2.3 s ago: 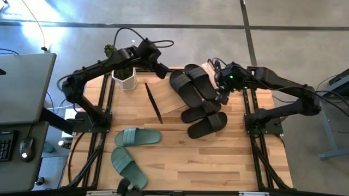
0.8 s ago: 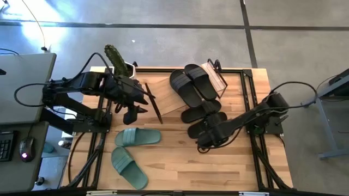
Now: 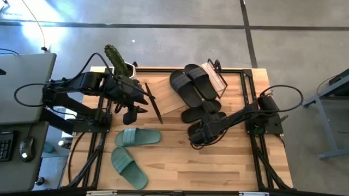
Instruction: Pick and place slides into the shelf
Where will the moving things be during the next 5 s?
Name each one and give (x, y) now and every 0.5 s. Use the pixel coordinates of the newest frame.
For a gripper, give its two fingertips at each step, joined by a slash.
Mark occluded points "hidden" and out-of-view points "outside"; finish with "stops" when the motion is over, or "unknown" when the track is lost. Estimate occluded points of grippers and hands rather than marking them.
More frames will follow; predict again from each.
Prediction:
black slide sandal: (207, 125) (210, 124) (210, 136) (210, 158) (218, 155) (223, 142) (224, 137) stops
robot's right gripper: (212, 126)/(215, 124) (217, 124)/(219, 123) (218, 128)/(218, 128) (214, 148)/(214, 148) (223, 147)/(223, 147) (229, 133)/(229, 133) (228, 132)/(229, 131) (229, 133)/(231, 130) (224, 140)/(226, 137) (203, 132)/(207, 130) (203, 121)/(206, 120)

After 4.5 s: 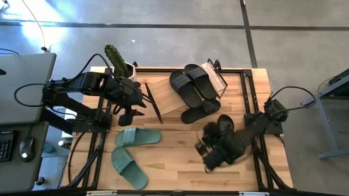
black slide sandal: (201, 111) (201, 111) (201, 111) (201, 111) (201, 111) (202, 111) (203, 117) (205, 124) (206, 130) (206, 135) (205, 131)
robot's right gripper: (203, 132)/(207, 130) (203, 121)/(206, 120) (206, 120)/(209, 120) (205, 115)/(209, 115) (204, 113)/(212, 112) (208, 110)/(216, 110) (211, 110)/(215, 110) (213, 116)/(213, 116) (210, 122)/(210, 122) (212, 126)/(212, 126) (212, 120)/(212, 120)

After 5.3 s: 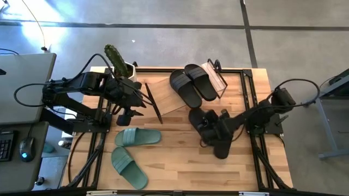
black slide sandal: (203, 127) (200, 118) stops
robot's right gripper: (207, 115)/(207, 115) (204, 108)/(204, 108) (203, 109)/(205, 107) (203, 110)/(206, 108) (206, 121)/(209, 119) (210, 134)/(210, 134) (210, 135)/(210, 135) (213, 132)/(213, 132) (208, 124)/(208, 124) (204, 118)/(204, 118) (205, 121)/(205, 121)

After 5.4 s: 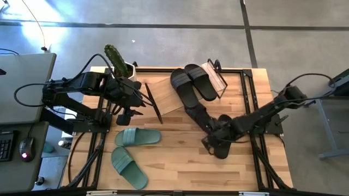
black slide sandal: (224, 137) (224, 137) (224, 137) (224, 137) (225, 133) (226, 128) (226, 128) (226, 128) (226, 128) (226, 128) (223, 125)
robot's right gripper: (208, 138)/(208, 138) (219, 160)/(219, 160) (219, 168)/(219, 168) (218, 160)/(218, 160) (227, 154)/(227, 154) (234, 146)/(234, 146) (233, 136)/(233, 136) (235, 130)/(237, 129) (234, 128)/(241, 126) (233, 127)/(239, 126) (230, 122)/(231, 122)

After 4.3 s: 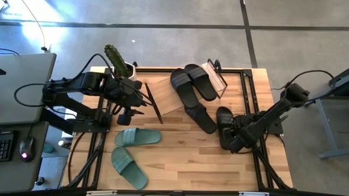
black slide sandal: (226, 128) (225, 127) (218, 121) (215, 113) (213, 112) (214, 110) (214, 107) stops
robot's right gripper: (232, 128)/(239, 126) (232, 124)/(236, 124) (226, 117)/(226, 117) (222, 107)/(222, 107) (220, 108)/(220, 108) (223, 106)/(223, 106) (221, 103)/(221, 103) (219, 101)/(219, 101) (217, 102)/(220, 102) (215, 105)/(219, 104) (219, 121)/(219, 121)

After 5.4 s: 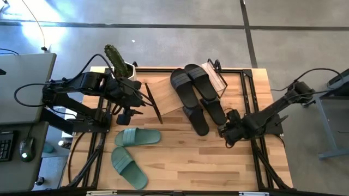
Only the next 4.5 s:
black slide sandal: (212, 106) (212, 106) (212, 106) (211, 106) (211, 106) (211, 104) (209, 97) (206, 92) stops
robot's right gripper: (227, 126)/(227, 126) (220, 130)/(220, 130) (224, 127)/(224, 127) (222, 120)/(222, 120) (223, 128)/(223, 128) (220, 125)/(220, 125) (218, 116)/(218, 116) (217, 110)/(217, 110) (218, 110)/(218, 110) (216, 115)/(216, 115)

